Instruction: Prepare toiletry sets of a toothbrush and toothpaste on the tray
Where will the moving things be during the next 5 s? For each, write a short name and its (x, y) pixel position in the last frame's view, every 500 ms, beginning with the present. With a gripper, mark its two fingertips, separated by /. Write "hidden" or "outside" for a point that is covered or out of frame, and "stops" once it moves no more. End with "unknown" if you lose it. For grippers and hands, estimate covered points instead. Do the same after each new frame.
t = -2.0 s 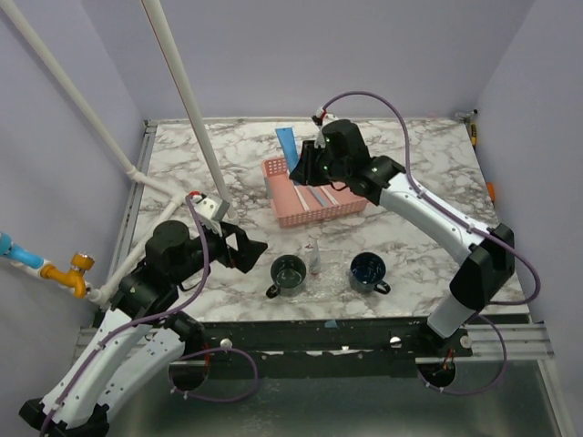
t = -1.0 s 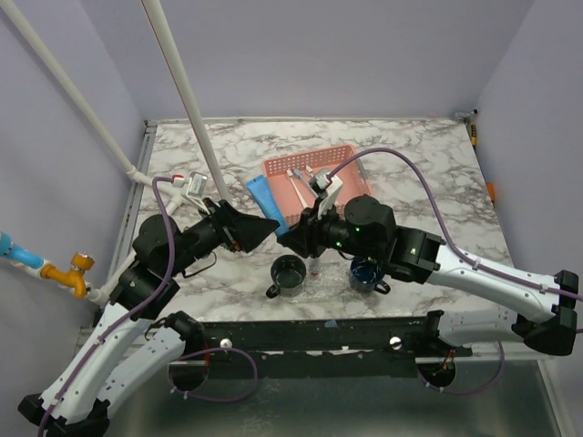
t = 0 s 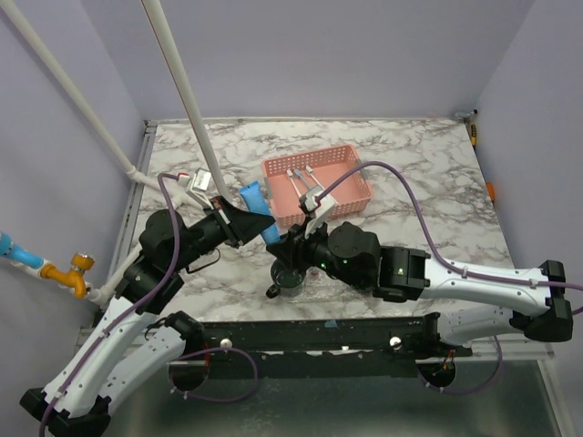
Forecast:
blue toothpaste tube: (259, 212) (264, 230) (267, 261) (261, 292) (256, 306) (256, 309) (256, 311) (266, 316) (294, 290) (325, 266) (333, 255)
robot's left gripper: (274, 217)/(275, 217) (276, 227)/(277, 227) (279, 264)/(279, 264) (271, 299)/(271, 299) (269, 311)/(269, 311) (269, 313)/(269, 314) (268, 315)/(267, 318) (271, 290)/(271, 314) (261, 260)/(274, 283) (247, 249)/(269, 269) (242, 244)/(266, 262)
robot's right gripper: (269, 244)/(275, 239) (269, 250)/(288, 234) (279, 244)/(297, 222) (271, 266)/(280, 239) (262, 296)/(263, 278) (261, 298)/(261, 290) (260, 296)/(260, 296) (268, 301)/(268, 301) (296, 279)/(296, 279) (329, 257)/(329, 257) (335, 246)/(335, 246)

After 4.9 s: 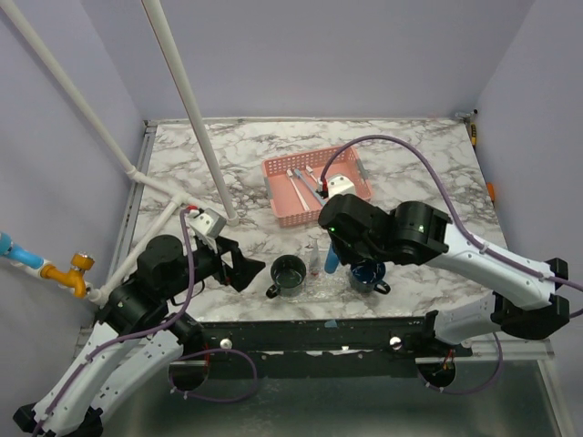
robot's right gripper: (334, 246)/(334, 246) (333, 243)/(333, 243) (332, 239)/(332, 239) (334, 244)/(334, 244) (333, 249)/(333, 249) (332, 249)/(332, 249) (333, 251)/(333, 251) (331, 252)/(334, 251) (316, 229)/(328, 226) (304, 196)/(317, 193) (302, 190)/(313, 187)

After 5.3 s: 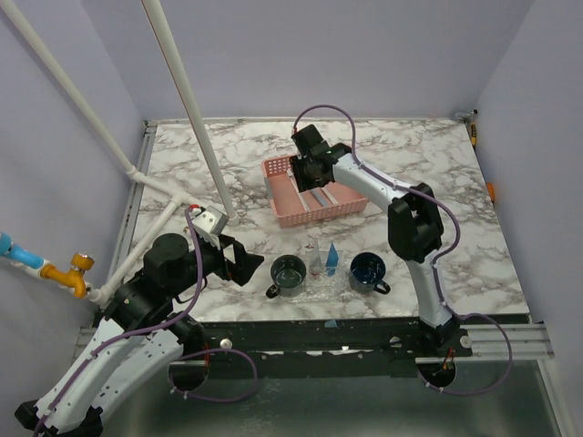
light blue toothbrush: (309, 187) (309, 187) (308, 187) (308, 188) (313, 188) (317, 172) (316, 168) (304, 184) (281, 203) (270, 195) (273, 205)
robot's left gripper: (238, 239)/(264, 256) (238, 239)/(264, 256) (238, 239)/(264, 256) (237, 239)/(264, 256) (237, 239)/(264, 256) (238, 239)/(265, 256) (254, 228)/(276, 248) (277, 225)/(287, 246) (286, 224)/(289, 245) (286, 235)/(287, 245) (287, 240)/(287, 241)
robot's right gripper: (300, 189)/(311, 186) (300, 187)/(311, 185) (305, 189)/(311, 187) (308, 192)/(310, 192) (312, 191)/(312, 191) (317, 166)/(317, 166) (313, 162)/(313, 162) (302, 186)/(302, 186) (275, 206)/(275, 206) (266, 201)/(266, 201) (265, 202)/(265, 202)

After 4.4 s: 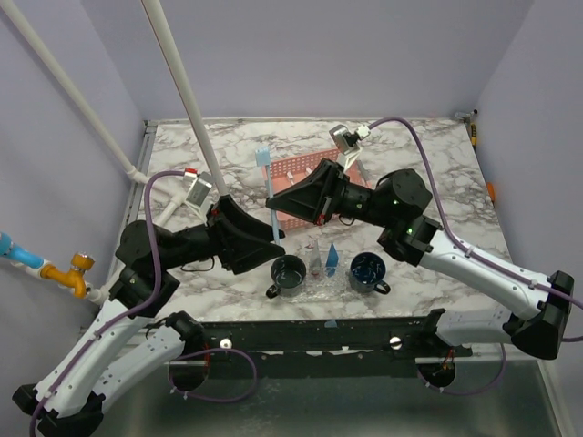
light blue toothbrush: (270, 193) (272, 203) (274, 213) (274, 240) (273, 269) (273, 280) (272, 283) (278, 288) (303, 284) (326, 261) (325, 266)
robot's left gripper: (287, 232)/(287, 246) (287, 240)/(287, 241) (288, 248)/(288, 248) (277, 283)/(277, 284) (267, 313)/(266, 314) (263, 322)/(263, 323) (262, 325)/(262, 325) (266, 307)/(265, 328) (266, 279)/(274, 302) (262, 268)/(275, 291) (256, 264)/(273, 286)
robot's right gripper: (266, 201)/(266, 201) (265, 202)/(265, 202) (266, 208)/(269, 200) (279, 239)/(283, 218) (287, 262)/(286, 238) (281, 269)/(279, 253) (280, 265)/(280, 264) (284, 264)/(284, 263) (311, 258)/(312, 257) (335, 242)/(336, 241) (323, 262)/(324, 261)

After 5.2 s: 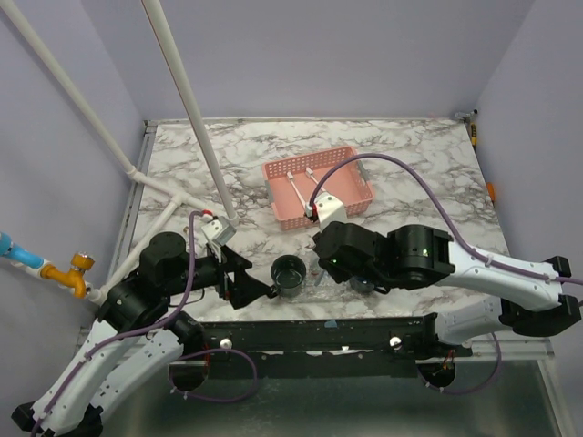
robot's right gripper: (322, 260)/(323, 259) (320, 259)/(321, 258) (321, 259)/(322, 258) (320, 261)/(321, 260) (319, 262)/(321, 261) (318, 262)/(319, 261) (314, 261)/(317, 260) (311, 262)/(315, 260) (310, 265)/(314, 262) (307, 270)/(312, 267) (305, 273)/(312, 269)

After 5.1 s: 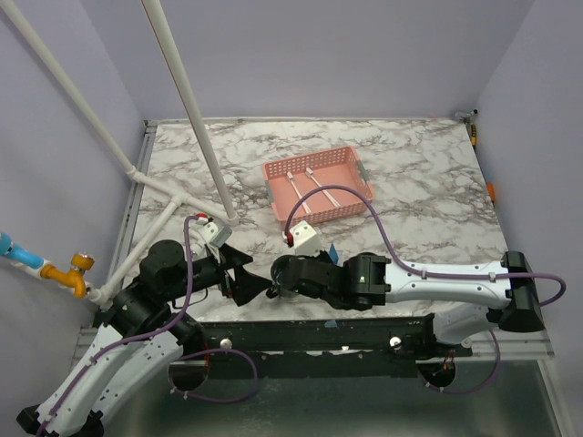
robot's right gripper: (306, 274)/(312, 270) (305, 280)/(313, 274) (302, 284)/(313, 276) (294, 279)/(308, 269) (303, 234)/(320, 228) (313, 200)/(326, 197) (315, 190)/(325, 188) (316, 193)/(328, 190) (317, 192)/(329, 190) (319, 196)/(331, 194) (324, 195)/(325, 195)

